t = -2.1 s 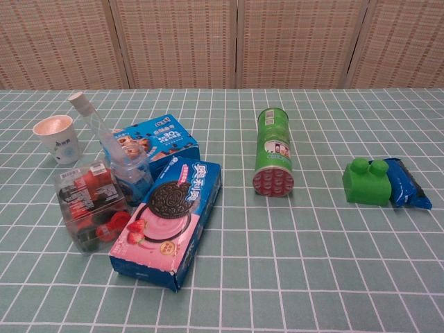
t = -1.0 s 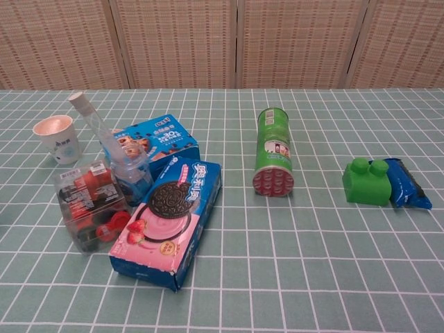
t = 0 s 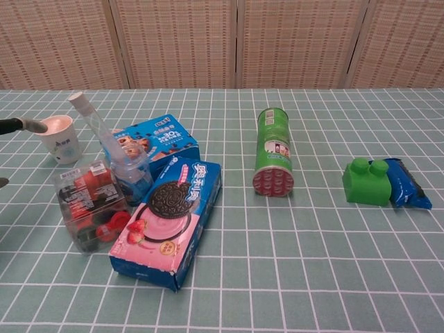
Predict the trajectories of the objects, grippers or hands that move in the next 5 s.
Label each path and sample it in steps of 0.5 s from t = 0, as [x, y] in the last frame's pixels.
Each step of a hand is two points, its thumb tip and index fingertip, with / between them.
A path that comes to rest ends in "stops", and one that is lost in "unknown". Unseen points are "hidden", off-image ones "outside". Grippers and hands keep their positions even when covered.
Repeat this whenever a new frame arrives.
clear test tube with white stopper: [109, 144] [109, 144] [109, 144] [120, 144] [124, 149] stops
left robot hand: [8, 181]/[46, 129] [36, 177]/[78, 124] [49, 180]/[94, 128] [68, 177]/[115, 124] [83, 176]/[130, 121] [96, 171]/[134, 116] [114, 162]/[136, 120] [135, 158]/[146, 129] [143, 148]/[141, 131] [143, 142]/[142, 134] [143, 137]/[137, 135]

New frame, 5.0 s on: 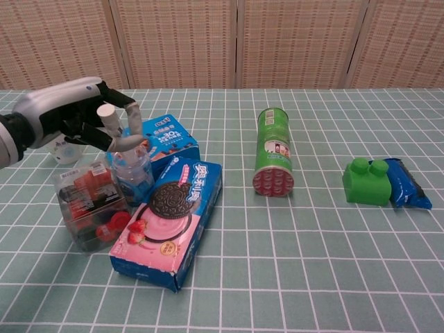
clear test tube with white stopper: [125, 149] [127, 130] [111, 86] [60, 63] [22, 51] [12, 56] [3, 57] [12, 65] [6, 77] [20, 79] [1, 75]
left robot hand: [143, 138]/[137, 136] [147, 119]/[139, 117] [132, 64]/[122, 61] [82, 32]/[71, 26] [43, 17]/[31, 12] [25, 14]/[12, 9] [20, 29]/[9, 23] [18, 18]/[7, 11] [25, 48]/[11, 41] [18, 26]/[6, 18] [21, 52]/[9, 45]

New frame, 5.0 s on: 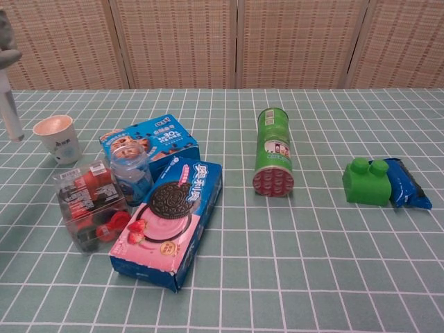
clear test tube with white stopper: [0, 75] [19, 79] [60, 75] [89, 76] [96, 90] [103, 112] [112, 129] [113, 139] [110, 147] stops
left robot hand: [21, 54]/[9, 47] [24, 33]/[11, 25] [73, 30]/[62, 24] [106, 36]/[95, 30] [113, 54]/[103, 49] [117, 82]/[108, 78] [127, 106]/[118, 102] [128, 122]/[123, 113] [123, 147]/[132, 115] [105, 154]/[119, 105] outside

